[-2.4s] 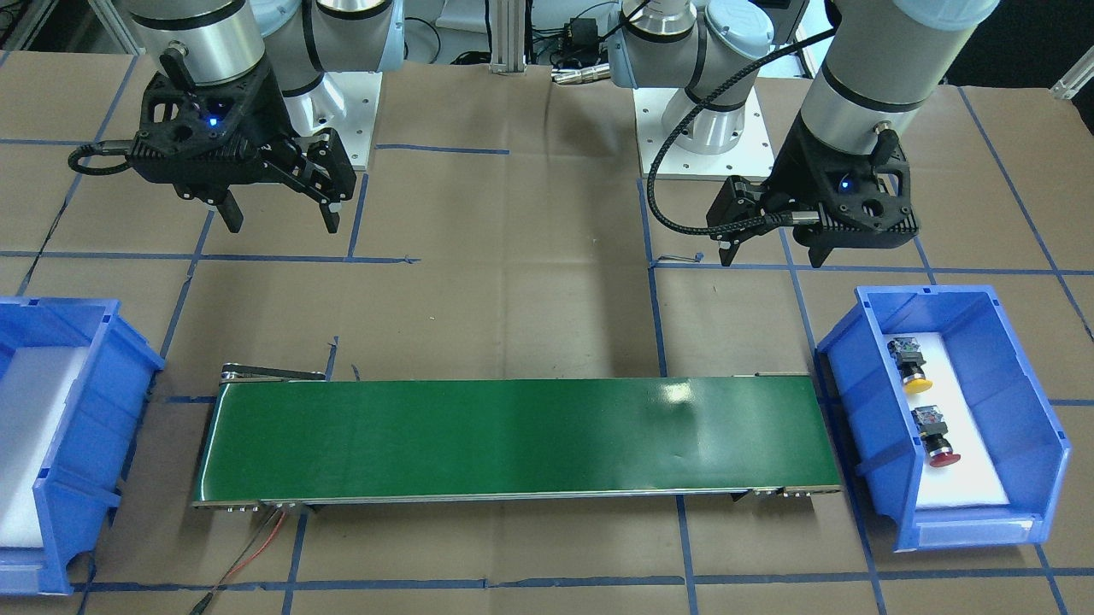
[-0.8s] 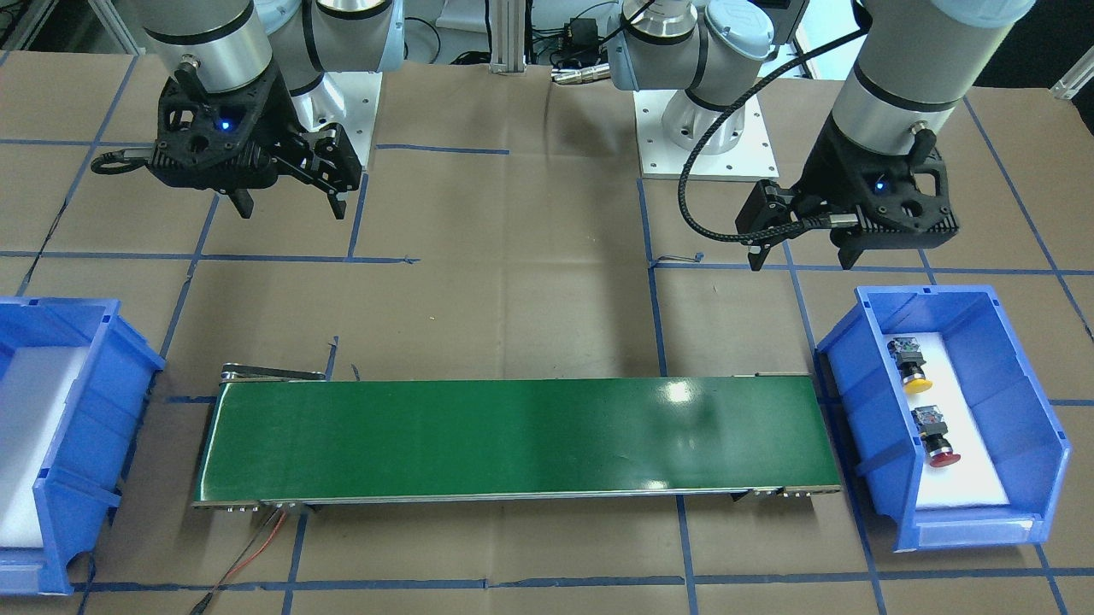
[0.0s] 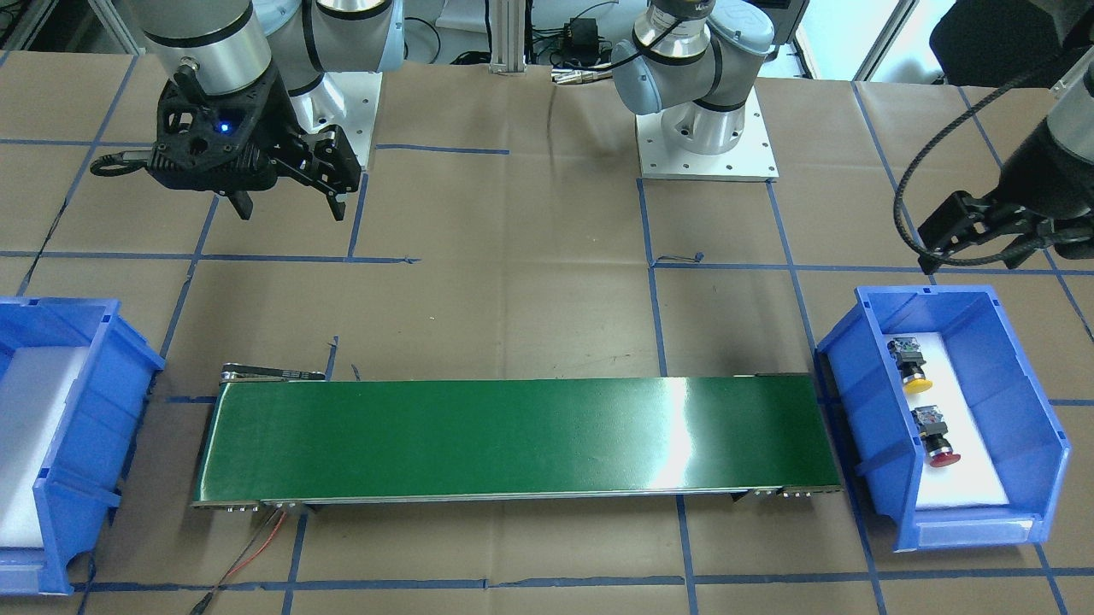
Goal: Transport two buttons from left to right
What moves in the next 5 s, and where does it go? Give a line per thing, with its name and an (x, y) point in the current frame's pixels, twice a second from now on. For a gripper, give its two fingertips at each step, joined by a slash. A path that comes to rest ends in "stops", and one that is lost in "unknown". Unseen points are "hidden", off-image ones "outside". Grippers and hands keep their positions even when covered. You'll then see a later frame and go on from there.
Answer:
yellow push button: (911, 366) (911, 366) (911, 366) (911, 366) (911, 366) (911, 366) (911, 366) (911, 366) (955, 364) (1004, 352) (990, 359)
robot's left gripper: (1003, 265)/(927, 270) (1063, 272)/(992, 274) (1046, 310)/(976, 304) (999, 340)/(933, 333) (963, 362)/(902, 355) (945, 371)/(886, 365) (925, 368)/(869, 364) (925, 367)/(881, 366) (948, 372)/(920, 372) (1011, 350)/(981, 349) (1007, 355)/(973, 353)

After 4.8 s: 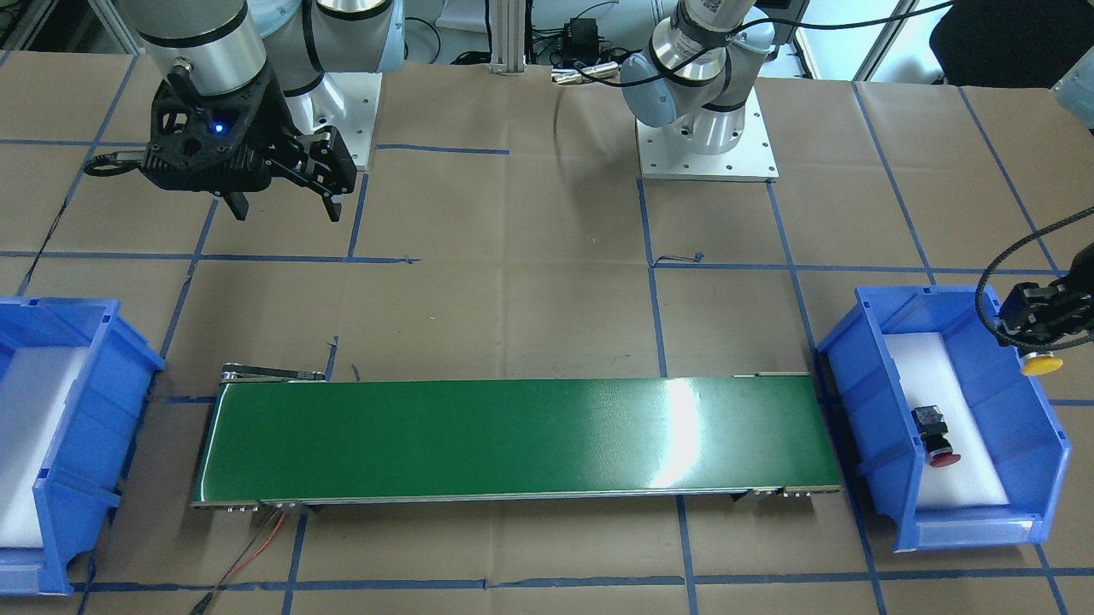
yellow push button: (1032, 342) (943, 377) (854, 413) (800, 431) (773, 433) (755, 429) (738, 429) (721, 429) (705, 430) (689, 430) (674, 430)
robot's left gripper: (1028, 344)/(996, 343) (948, 373)/(914, 371) (855, 404)/(823, 402) (801, 432)/(770, 431) (780, 424)/(750, 425) (819, 411)/(753, 416) (862, 365)/(786, 363) (930, 352)/(851, 347) (1020, 354)/(944, 350) (1047, 381)/(974, 373) (1015, 414)/(947, 406)
robot's right gripper: (334, 217)/(250, 215) (336, 218)/(251, 216) (336, 218)/(251, 216) (336, 216)/(251, 215) (334, 216)/(249, 215) (330, 219)/(246, 217) (328, 221)/(243, 218) (327, 220)/(242, 217) (327, 221)/(242, 219) (313, 222)/(229, 218) (308, 224)/(224, 218)

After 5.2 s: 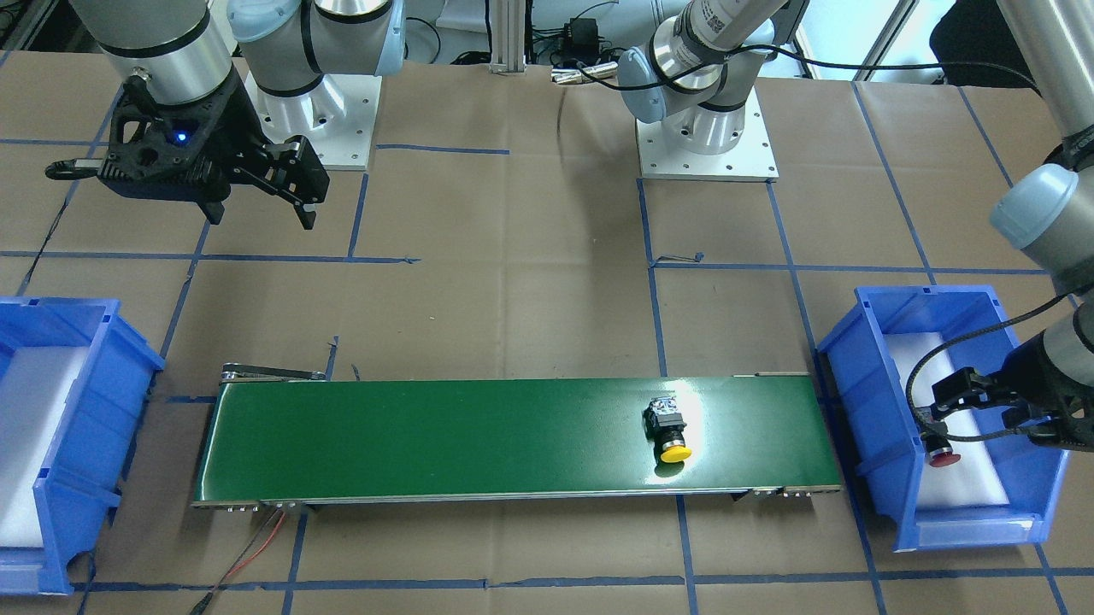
yellow push button: (668, 430) (653, 430) (639, 430) (625, 430) (611, 431) (596, 431) (581, 432) (566, 432) (550, 432) (533, 432) (517, 433)
red push button: (935, 436) (935, 436) (941, 437) (948, 438) (957, 437) (998, 413) (1027, 392) (963, 401) (886, 411) (827, 419) (810, 424)
robot's left gripper: (1001, 422)/(935, 415) (978, 431)/(916, 425) (962, 436)/(902, 430) (959, 443)/(915, 439) (961, 441)/(935, 439) (1010, 414)/(981, 412) (1037, 387)/(1006, 384) (973, 396)/(941, 393) (886, 406)/(854, 403) (827, 410)/(796, 407) (802, 427)/(773, 422)
robot's right gripper: (308, 225)/(224, 220) (313, 230)/(230, 225) (321, 238)/(239, 233) (324, 239)/(242, 234) (324, 239)/(242, 234) (325, 242)/(244, 237) (331, 250)/(251, 246) (338, 271)/(259, 268) (342, 306)/(266, 303) (344, 340)/(269, 338) (344, 347)/(269, 345)

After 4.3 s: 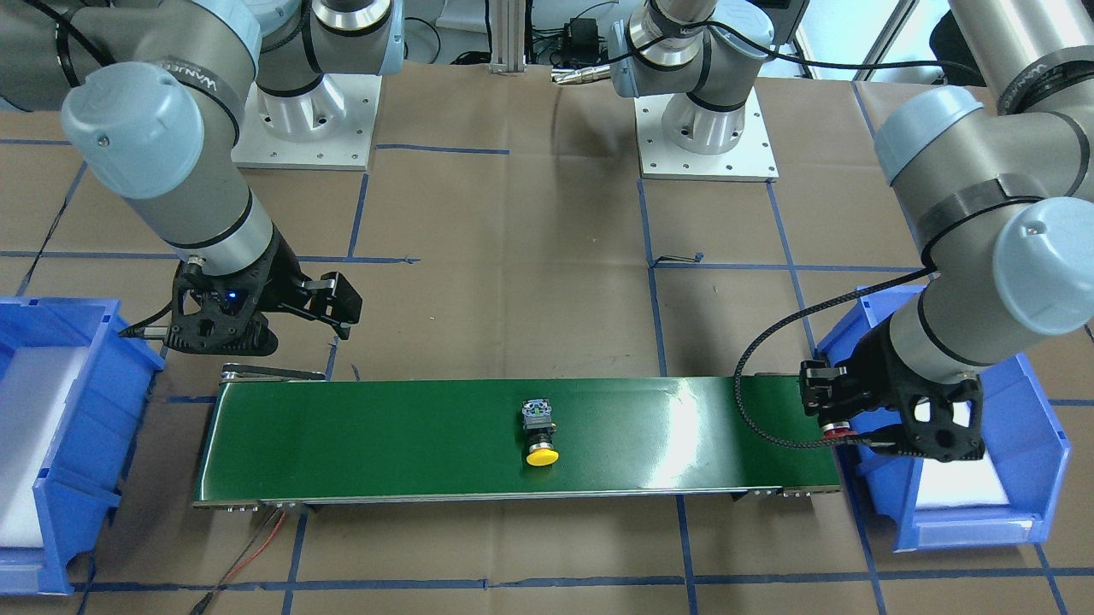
yellow push button: (538, 432) (522, 433) (505, 433) (489, 434) (471, 434) (453, 434) (436, 434) (417, 435) (399, 435) (381, 436) (362, 436)
red push button: (832, 417) (815, 422) (798, 428) (781, 433) (763, 434) (744, 434) (727, 434) (710, 435) (693, 435) (677, 436) (660, 436)
robot's left gripper: (840, 410)/(809, 407) (808, 422)/(779, 418) (794, 430)/(766, 425) (796, 433)/(764, 428) (846, 416)/(773, 407) (854, 333)/(774, 325) (801, 279)/(721, 273) (798, 274)/(718, 268) stops
robot's right gripper: (344, 330)/(269, 328) (344, 346)/(269, 344) (344, 347)/(269, 345) (344, 347)/(269, 344) (344, 347)/(270, 344) (343, 346)/(267, 343) (345, 347)/(269, 345) (351, 368)/(278, 365) (367, 416)/(296, 413) (376, 429)/(308, 426) (379, 429)/(312, 425)

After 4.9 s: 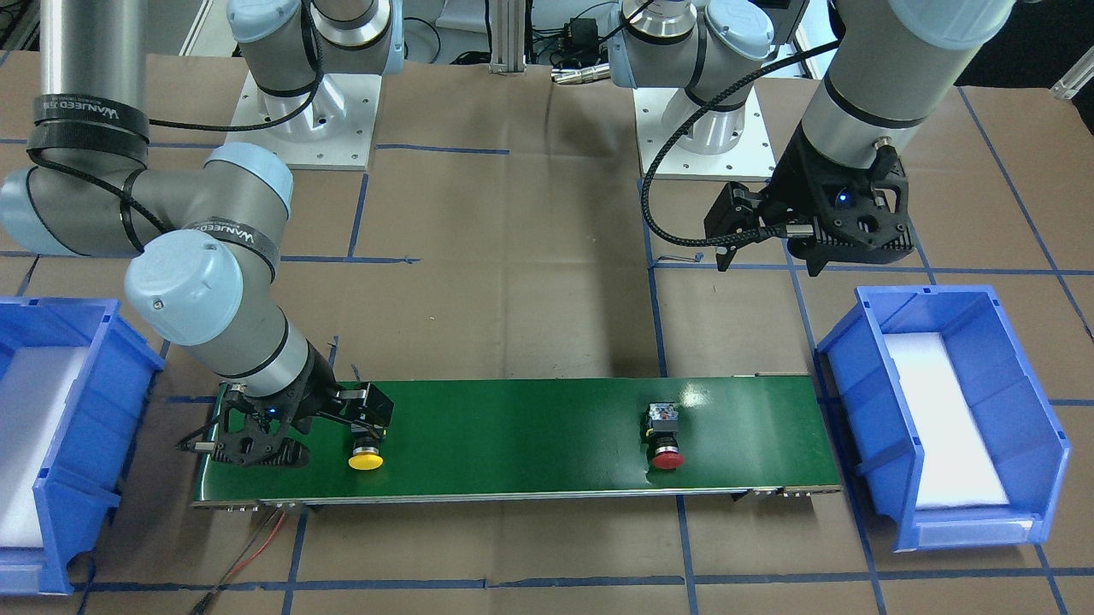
yellow push button: (366, 436) (348, 436) (329, 436) (219, 425) (80, 410) (15, 401) (21, 396) (27, 391) (43, 395) (55, 398) (55, 398)
red push button: (663, 436) (646, 436) (630, 437) (612, 438) (595, 439) (577, 439) (559, 439) (540, 439) (522, 440) (504, 441) (485, 441)
robot's right gripper: (378, 429)/(311, 425) (380, 429)/(314, 425) (361, 432)/(299, 427) (320, 417)/(289, 415) (169, 393)/(129, 393) outside outside (56, 379)/(22, 381) (74, 382)/(41, 384) (82, 386)/(46, 388) (71, 385)/outside

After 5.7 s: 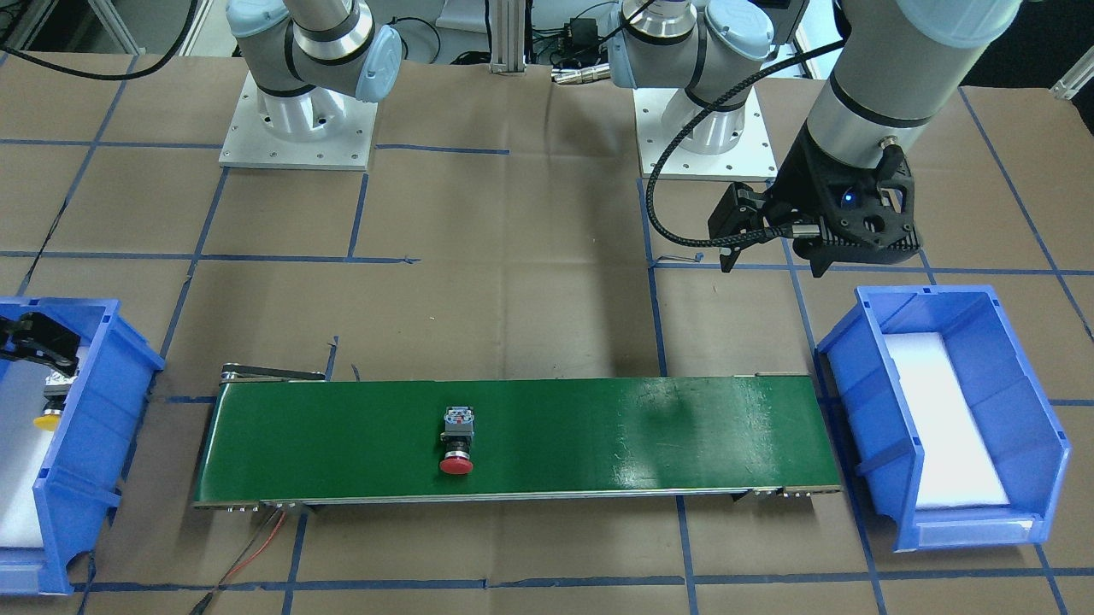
red push button: (456, 441) (439, 441) (421, 441) (403, 442) (384, 443) (365, 444) (347, 444) (328, 444) (235, 444) (142, 444) (92, 444)
robot's right gripper: (72, 369)/outside (257, 386)/(175, 388) (321, 392)/(242, 398) (333, 405)/(257, 411) (336, 420)/(264, 419) (355, 428)/(285, 425) (368, 432)/(300, 429) (373, 431)/(308, 428) (344, 431)/(314, 430) (266, 427)/(233, 425) (20, 420)/outside

